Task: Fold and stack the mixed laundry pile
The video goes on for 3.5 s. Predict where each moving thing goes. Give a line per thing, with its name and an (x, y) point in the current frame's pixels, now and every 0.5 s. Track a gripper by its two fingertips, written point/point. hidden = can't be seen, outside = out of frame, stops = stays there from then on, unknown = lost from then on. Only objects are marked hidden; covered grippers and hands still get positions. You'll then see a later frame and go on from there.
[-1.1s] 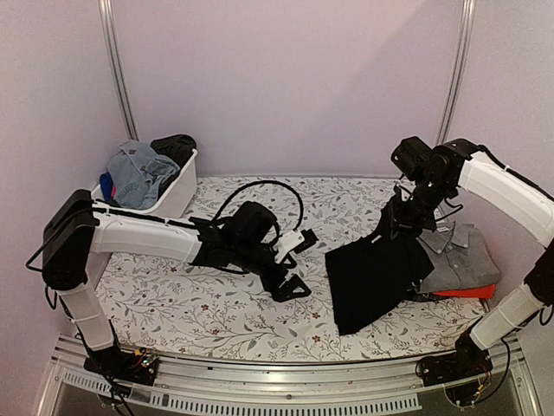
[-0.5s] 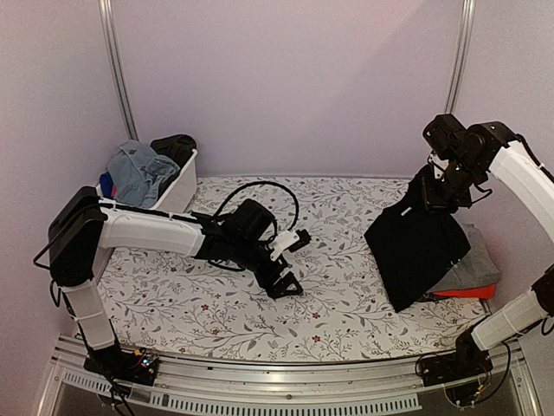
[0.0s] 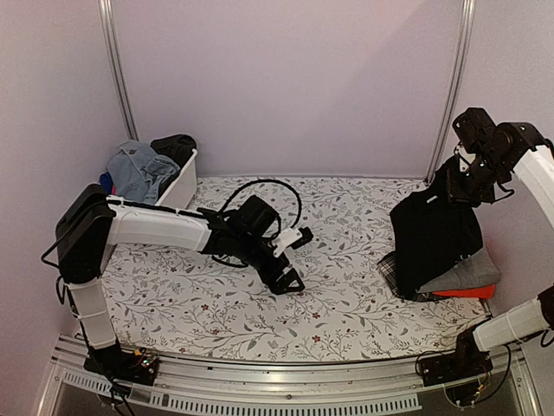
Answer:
folded black T-shirt: (435, 235) (434, 242) (434, 248) (440, 248) (443, 247) stops
robot's left gripper: (287, 265)/(302, 288) (290, 266)/(305, 288) (287, 262)/(302, 281) (286, 262)/(301, 279) (281, 258)/(297, 274) (256, 206)/(277, 214) (212, 156)/(235, 152) (201, 208)/(224, 201)
robot's right gripper: (455, 202)/(456, 203) (452, 201)/(455, 200) (467, 222)/(469, 222) (476, 219)/(478, 219) (465, 218)/(486, 208) (456, 169)/(486, 164) (427, 114)/(453, 121) (341, 185)/(363, 187)

